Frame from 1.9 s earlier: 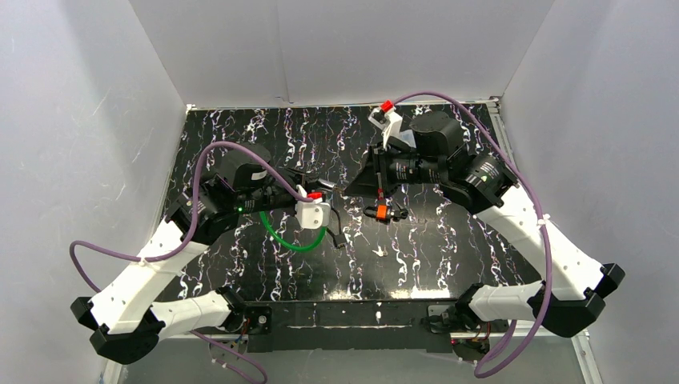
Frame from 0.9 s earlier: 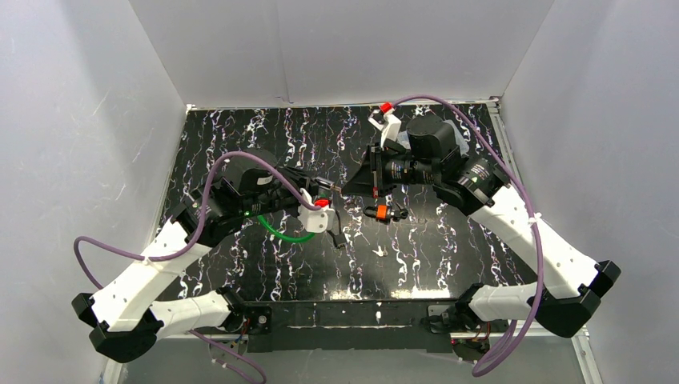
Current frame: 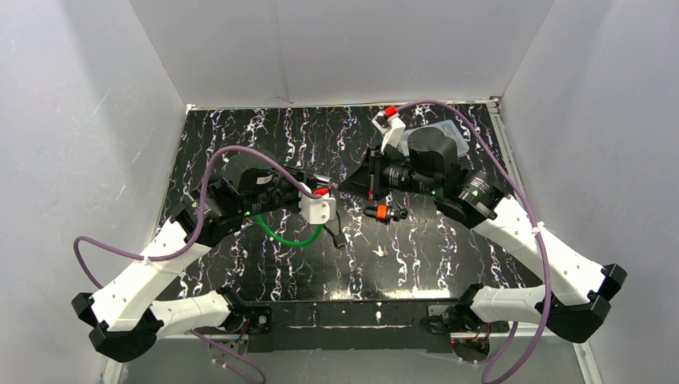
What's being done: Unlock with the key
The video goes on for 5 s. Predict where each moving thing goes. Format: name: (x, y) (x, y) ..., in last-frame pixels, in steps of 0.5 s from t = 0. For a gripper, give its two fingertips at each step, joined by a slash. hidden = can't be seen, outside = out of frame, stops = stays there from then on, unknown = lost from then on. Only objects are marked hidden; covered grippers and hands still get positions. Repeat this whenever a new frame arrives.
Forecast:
green cable lock: (292, 208) (293, 208) (291, 208) (294, 211) (297, 214) (311, 212) (317, 213) (319, 215) (320, 214) stops
small metal key: (337, 187) (338, 189) (337, 190) (341, 190) (345, 191) (360, 186) (369, 178) (366, 175) (364, 174) stops
robot's left gripper: (313, 175)/(313, 180) (314, 175)/(314, 180) (313, 176)/(313, 181) (314, 185)/(313, 190) (322, 186)/(321, 191) (330, 173)/(331, 178) (331, 179)/(332, 184) (335, 179)/(336, 184) (338, 176)/(339, 181) stops
robot's right gripper: (339, 186)/(339, 186) (339, 187)/(339, 187) (338, 187)/(338, 187) (339, 193)/(339, 193) (344, 188)/(344, 188) (364, 188)/(364, 188) (380, 162)/(380, 162) (368, 168)/(368, 168) stops

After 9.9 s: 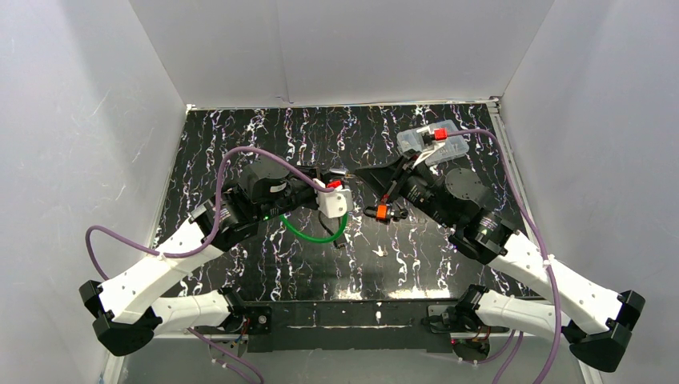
green cable lock: (313, 204) (314, 204) (314, 204) (319, 207) (324, 213) (326, 211) (326, 211) (325, 210) (325, 209) (321, 207) (319, 206)
small metal key: (352, 173) (354, 172) (352, 173) (357, 177) (371, 180) (364, 181) (364, 180) (364, 179) (363, 177) (360, 175) (358, 173)
robot's right gripper: (356, 169)/(356, 169) (359, 166)/(359, 166) (355, 168)/(355, 168) (351, 174)/(351, 174) (374, 176)/(374, 176) (368, 177)/(368, 177) (369, 176)/(369, 176) (368, 174)/(368, 174) (366, 173)/(366, 173) (364, 170)/(364, 170) (362, 168)/(362, 168)

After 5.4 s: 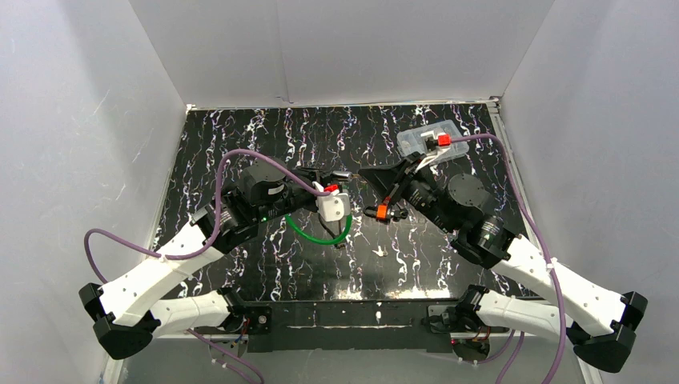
green cable lock: (318, 206) (318, 206) (318, 205) (317, 205) (318, 206) (321, 202) (323, 199) (335, 198) (342, 197) (338, 193) (347, 195)
robot's left gripper: (334, 172)/(334, 177) (334, 172)/(334, 177) (331, 172)/(332, 177) (332, 172)/(332, 177) (334, 172)/(335, 177) (336, 169)/(337, 174) (337, 166)/(338, 171) (336, 166)/(337, 171) (348, 158)/(349, 164) stops
robot's right gripper: (361, 168)/(361, 168) (360, 168)/(360, 168) (356, 169)/(356, 169) (356, 170)/(356, 170) (358, 169)/(358, 169) (359, 169)/(359, 169) (355, 167)/(355, 167) (346, 169)/(350, 167) (372, 186)/(386, 176) (356, 196)/(368, 182) (354, 193)/(355, 193)

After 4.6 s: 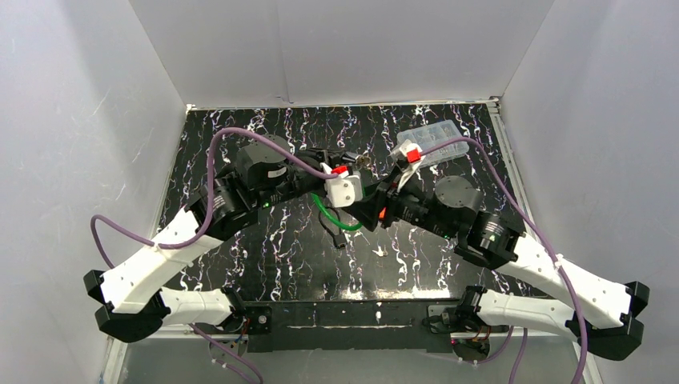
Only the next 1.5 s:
green cable lock: (337, 192) (349, 195) (349, 196) (343, 206)
small metal key: (363, 160) (369, 174) (369, 192) (364, 199)
robot's left gripper: (345, 152)/(346, 158) (348, 161)/(349, 184) (337, 153)/(339, 193) (355, 179)/(345, 212)
robot's right gripper: (343, 204)/(354, 191) (361, 199)/(361, 199) (364, 210)/(365, 209) (357, 216)/(358, 215)

